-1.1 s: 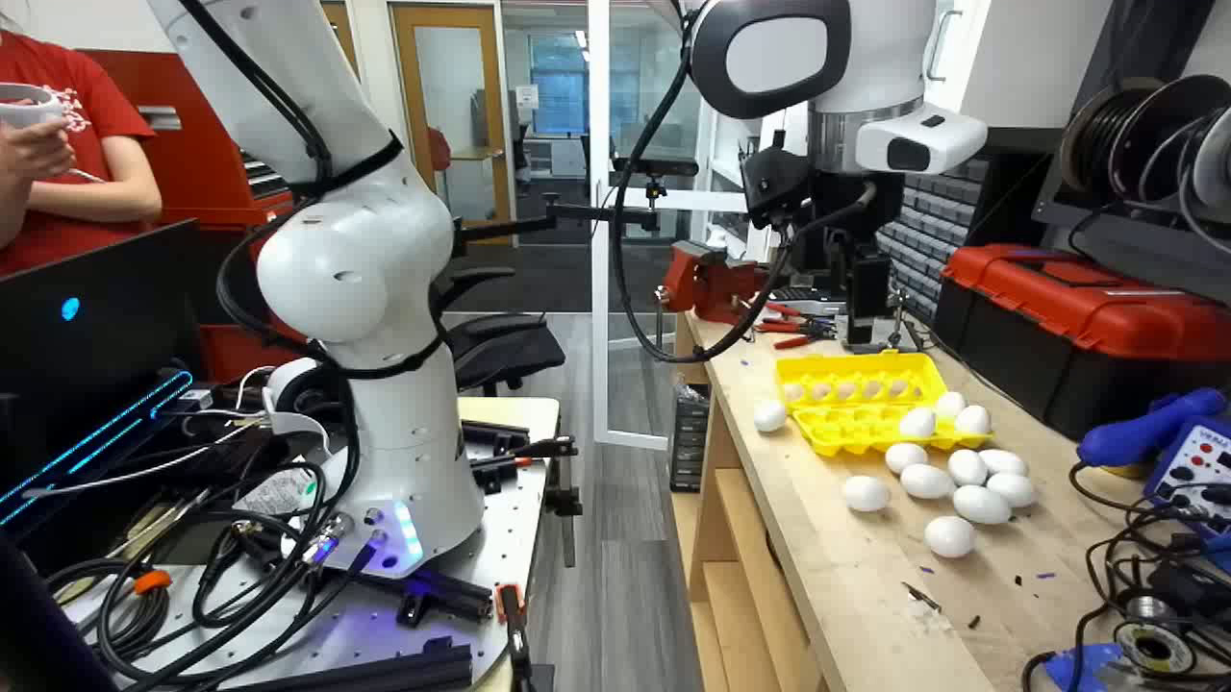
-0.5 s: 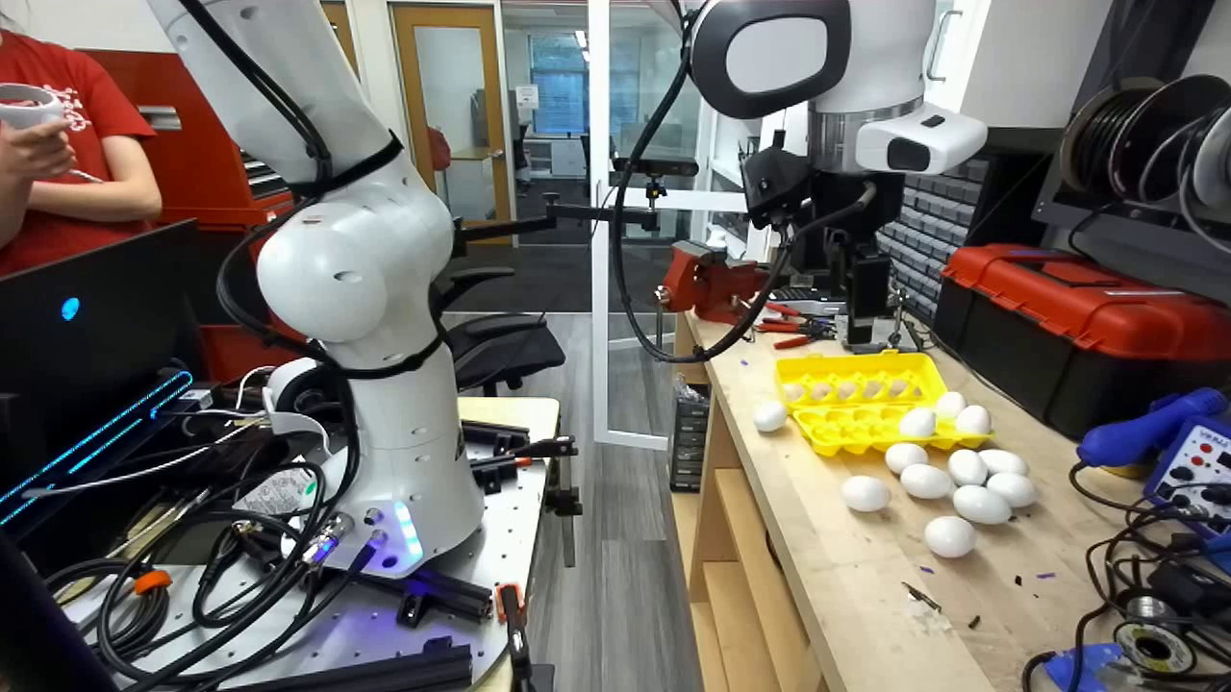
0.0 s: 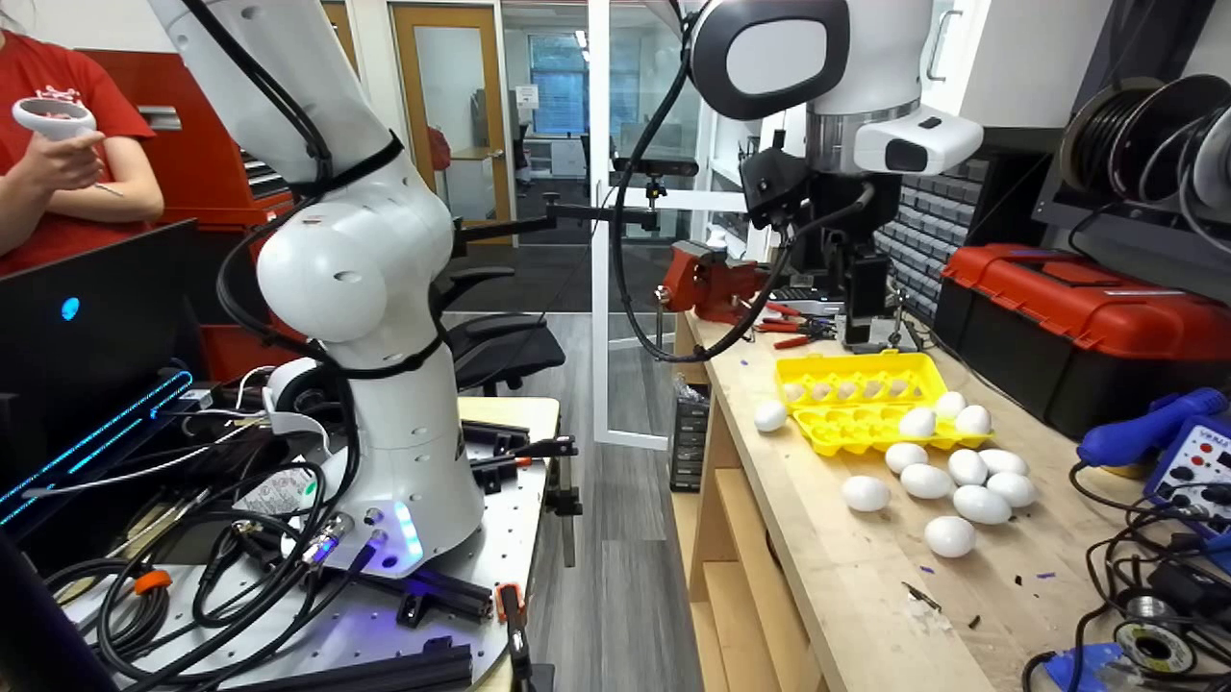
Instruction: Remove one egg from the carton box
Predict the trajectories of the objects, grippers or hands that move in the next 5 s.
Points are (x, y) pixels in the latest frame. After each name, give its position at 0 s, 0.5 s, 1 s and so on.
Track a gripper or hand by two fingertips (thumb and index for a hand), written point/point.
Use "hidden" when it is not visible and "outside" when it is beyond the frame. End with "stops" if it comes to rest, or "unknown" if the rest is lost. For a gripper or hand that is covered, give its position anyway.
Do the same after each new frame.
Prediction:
white VR controller: (58, 133) (117, 146) (165, 163) (160, 156) (102, 138) (107, 142) (135, 155) (159, 166) (176, 178) (179, 190) (184, 200)
hand on the right: (100, 135)/(98, 161) (161, 146)/(154, 176) (210, 165)/(200, 187) (206, 159)/(196, 180) (146, 147)/(134, 167) (150, 153)/(136, 173) (176, 164)/(161, 185) (200, 176)/(185, 196) (218, 188)/(203, 205) (221, 201)/(206, 215) (225, 210)/(208, 227)
hand on the left: outside outside (10, 149)/(23, 177) (10, 146)/(25, 177) outside outside outside outside (28, 154)/(50, 176) (32, 156)/(55, 179) (39, 157)/(61, 180)
gripper: (857, 341)/(839, 299) (863, 345)/(839, 307) (903, 354)/(867, 322) (924, 369)/(883, 338) (924, 370)/(882, 339) (915, 380)/(875, 349) (915, 385)/(874, 355) (934, 392)/(892, 363) (947, 395)/(904, 367) (950, 410)/(907, 381) (948, 421)/(906, 392)

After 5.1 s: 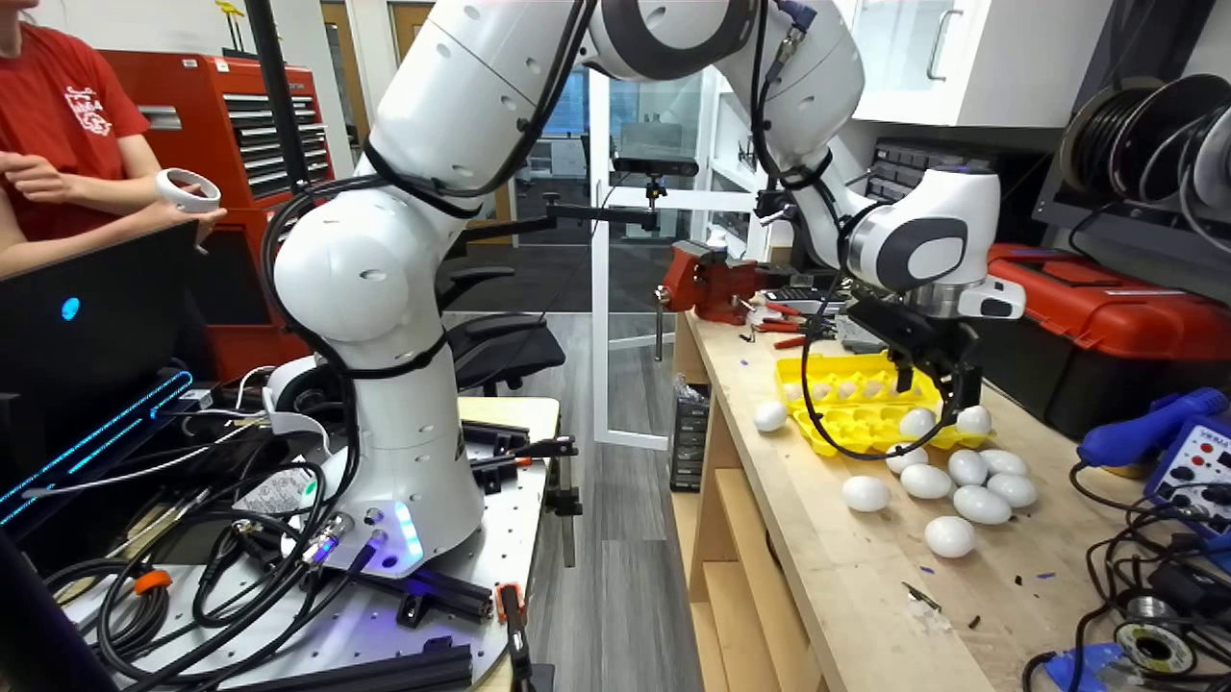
white egg: (917, 423) (917, 424) (916, 422) (923, 418) (948, 406) (981, 415) (1016, 440) (1031, 466) (1024, 489) (1065, 514) (1086, 528)
white VR controller: (185, 202) (186, 208) (166, 193) (143, 174) (122, 159) (102, 161) (83, 172) (73, 185) (73, 196) (72, 195) (71, 175)
hand on the right: (225, 211)/(208, 229) (223, 216)/(209, 235) (206, 201)/(195, 220) (185, 179)/(178, 201) (163, 164)/(156, 188) (142, 168)/(134, 193) (122, 183)/(113, 206) (112, 196)/(103, 219) (114, 206)/(104, 229) (115, 204)/(104, 228) (114, 182)/(104, 204)
hand on the left: (40, 158)/(62, 181) (44, 161)/(65, 184) (36, 159)/(55, 182) (23, 155)/(42, 178) (14, 153)/(35, 176) stops
gripper: (947, 423)/(905, 393) (939, 433)/(902, 405) (926, 430)/(906, 414) (936, 426)/(916, 410) (962, 413)/(940, 397) (999, 414)/(975, 398) (1039, 442)/(1011, 424) (1059, 475)/(1029, 455) (1042, 499)/(1014, 479) (1044, 504)/(1009, 477) (1055, 505)/(1001, 465)

